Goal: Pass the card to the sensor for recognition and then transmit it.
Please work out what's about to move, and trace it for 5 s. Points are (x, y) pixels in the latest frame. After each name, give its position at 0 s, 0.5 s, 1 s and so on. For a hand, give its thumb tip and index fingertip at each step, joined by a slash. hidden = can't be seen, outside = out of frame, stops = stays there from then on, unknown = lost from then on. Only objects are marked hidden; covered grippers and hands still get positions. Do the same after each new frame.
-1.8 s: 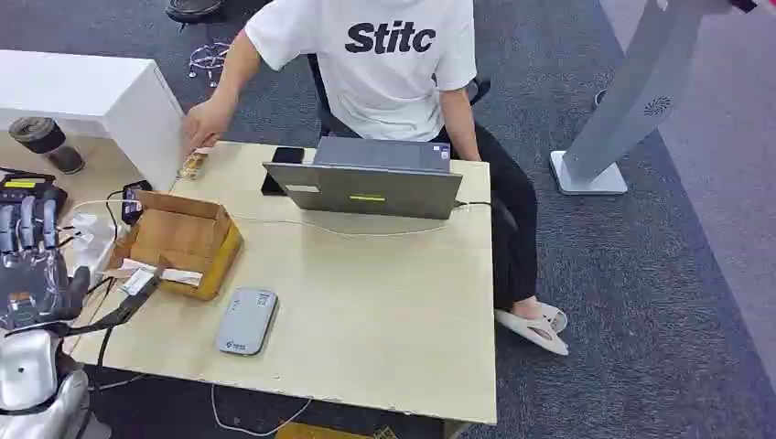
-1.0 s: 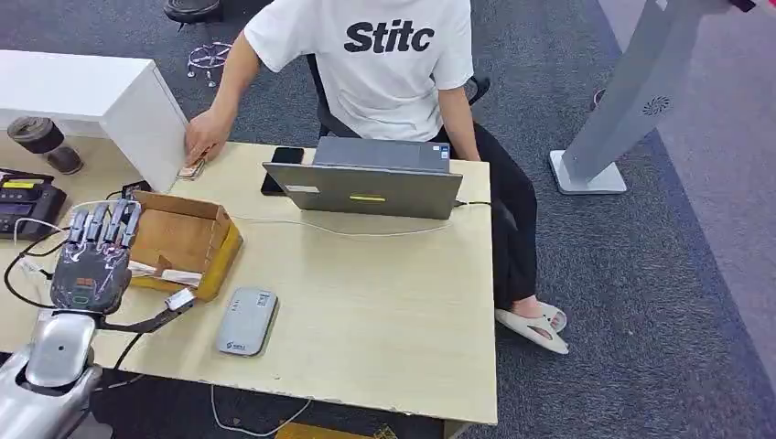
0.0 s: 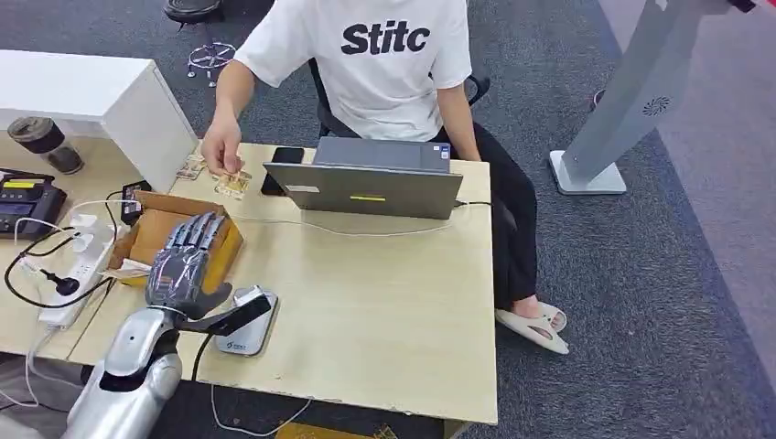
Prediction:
yellow printed card: (233, 184) (228, 223) (222, 254) (211, 262) (208, 270) (204, 269) (200, 268) (211, 273) (236, 292) (260, 313) (265, 326)
robot hand: (229, 286)/(222, 217) (221, 288)/(214, 221) (214, 289)/(207, 221) (206, 286)/(203, 219) (201, 279)/(203, 250) (198, 274)/(198, 260) (194, 274)/(193, 261) (204, 278)/(204, 265) (230, 298)/(231, 284) (254, 319)/(256, 304) (260, 330)/(260, 315)
human hand on the left: (233, 171)/(219, 173) (234, 208)/(220, 211) (235, 238)/(222, 242) (227, 250)/(217, 253) (226, 262)/(214, 263) (226, 264)/(213, 270) (251, 212)/(238, 231) (210, 147)/(194, 163) (187, 140)/(175, 152) (176, 146)/(168, 156) (177, 148)/(170, 159)

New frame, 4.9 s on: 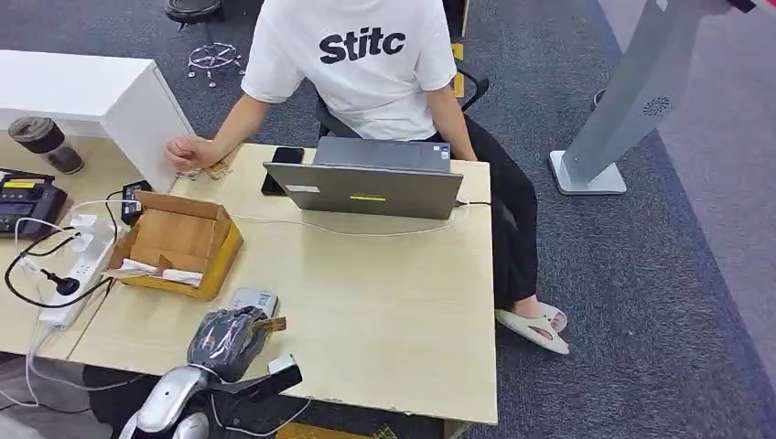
yellow printed card: (267, 325) (259, 329) (256, 331) (246, 294) (225, 235) (173, 189) (112, 149) (169, 150) (206, 165) (197, 166) (192, 166)
robot hand: (262, 329)/(262, 314) (253, 334)/(254, 318) (250, 336)/(251, 320) (240, 299)/(239, 284) (219, 241)/(216, 226) (171, 198)/(164, 180) (99, 168)/(85, 145) (84, 177)/(51, 119) (115, 210)/(66, 131) (150, 247)/(104, 171) (162, 304)/(152, 229)
human hand on the left: (177, 148)/(170, 159) (177, 149)/(170, 160) (178, 141)/(165, 150) (186, 163)/(167, 169) (216, 194)/(183, 196) (203, 184)/(170, 188) (133, 142)/(116, 147) (188, 140)/(156, 143) (221, 157)/(190, 165) (213, 166)/(190, 175) (211, 169)/(189, 181)

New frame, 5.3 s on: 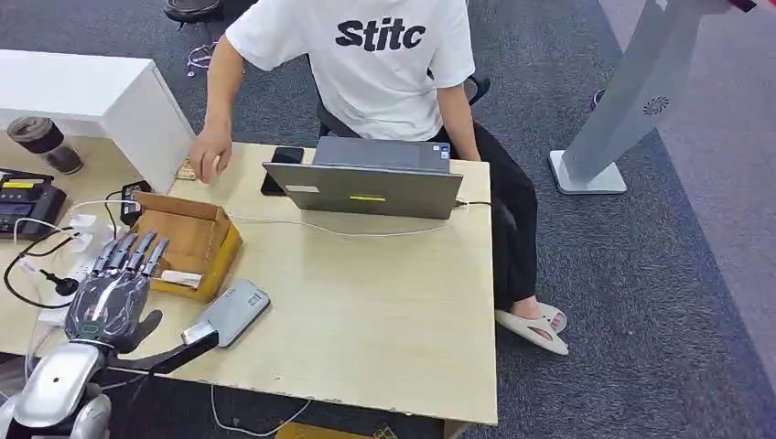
whitish card: (181, 276) (181, 276) (181, 276) (181, 276) (181, 276) (181, 276) (180, 276) (180, 276) (176, 273) (166, 265) (157, 252)
robot hand: (159, 313)/(165, 240) (155, 300)/(165, 229) (158, 296)/(166, 229) (160, 301)/(170, 234) (163, 306)/(174, 240) (166, 309)/(178, 246) (170, 299)/(181, 258) (174, 289)/(184, 269) (173, 280)/(180, 271) (162, 272)/(168, 257) (153, 259)/(156, 240)
human hand on the left: (221, 169)/(205, 181) (257, 283)/(233, 298) (252, 286)/(238, 295) (228, 254)/(212, 262) (205, 221)/(187, 229) (186, 195)/(166, 203) (187, 196)/(166, 203) (187, 197)/(166, 203) (178, 191)/(158, 197) (152, 175)/(136, 181) (131, 168)/(117, 177)

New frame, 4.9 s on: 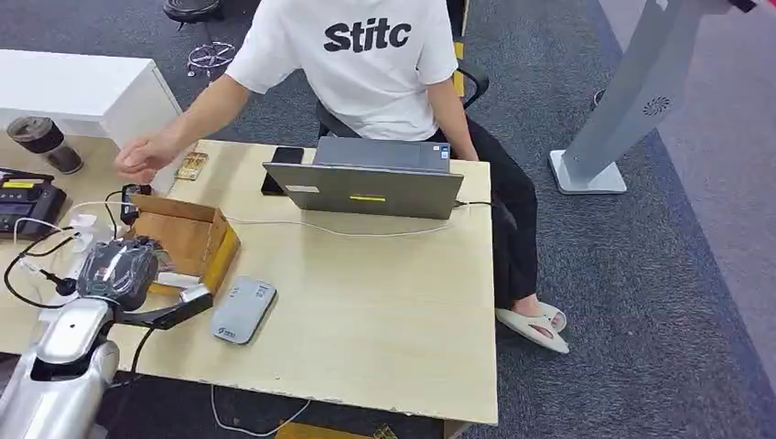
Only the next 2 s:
whitish card: (158, 258) (156, 227) (141, 193) (163, 161) (176, 142)
robot hand: (154, 266)/(158, 246) (150, 234)/(149, 213) (133, 201)/(129, 181) (154, 169)/(147, 148) (166, 149)/(159, 129)
human hand on the left: (131, 161)/(119, 169) (132, 193)/(110, 209) (159, 198)/(131, 194) (172, 164)/(150, 167) (181, 144)/(161, 150)

